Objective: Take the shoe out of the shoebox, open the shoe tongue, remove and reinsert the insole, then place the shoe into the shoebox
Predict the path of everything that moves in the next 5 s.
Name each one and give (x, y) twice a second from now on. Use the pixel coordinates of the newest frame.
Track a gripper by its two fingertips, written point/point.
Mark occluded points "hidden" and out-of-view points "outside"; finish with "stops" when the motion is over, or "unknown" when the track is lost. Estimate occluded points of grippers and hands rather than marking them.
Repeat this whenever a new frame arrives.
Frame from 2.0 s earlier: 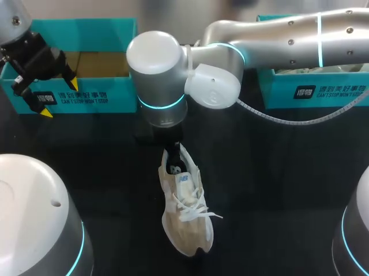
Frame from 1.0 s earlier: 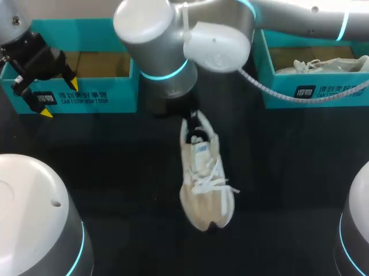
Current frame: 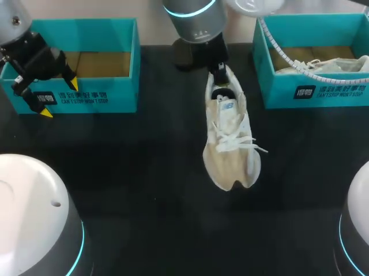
white and beige sneaker: (231, 133) (256, 91) (285, 62) (287, 56) (321, 36) (346, 17) (354, 12) (362, 5) (359, 5) (345, 9) (340, 10)
robot's right gripper: (225, 88)/(224, 84) (250, 53)/(249, 48) (275, 23)/(274, 18) (278, 19)/(277, 14) outside outside outside outside outside outside outside

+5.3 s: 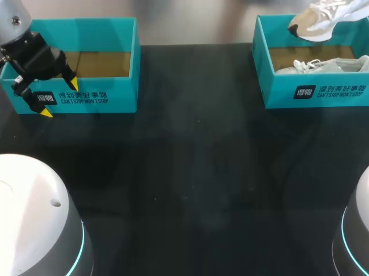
white and beige sneaker: (337, 12) (331, 16) (327, 20) (324, 25) (322, 31) (319, 38) (316, 42) (315, 46) (315, 49) stops
robot's right gripper: outside outside outside outside (365, 31)/outside (363, 40)/(368, 39) (357, 42)/(362, 41) (354, 48)/(358, 47) (354, 53)/(359, 52) (351, 55)/(356, 55) (350, 57)/(354, 56)

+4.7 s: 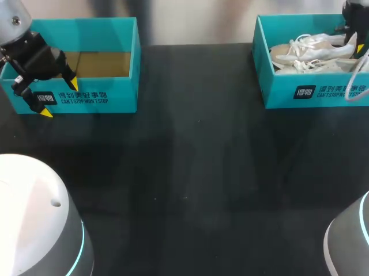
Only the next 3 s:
robot's right gripper: (350, 56)/(355, 56) (349, 57)/(354, 56) (352, 55)/(356, 55) (347, 56)/(356, 55) (337, 52)/(362, 49) (339, 39)/(366, 37) (337, 28)/(365, 27)

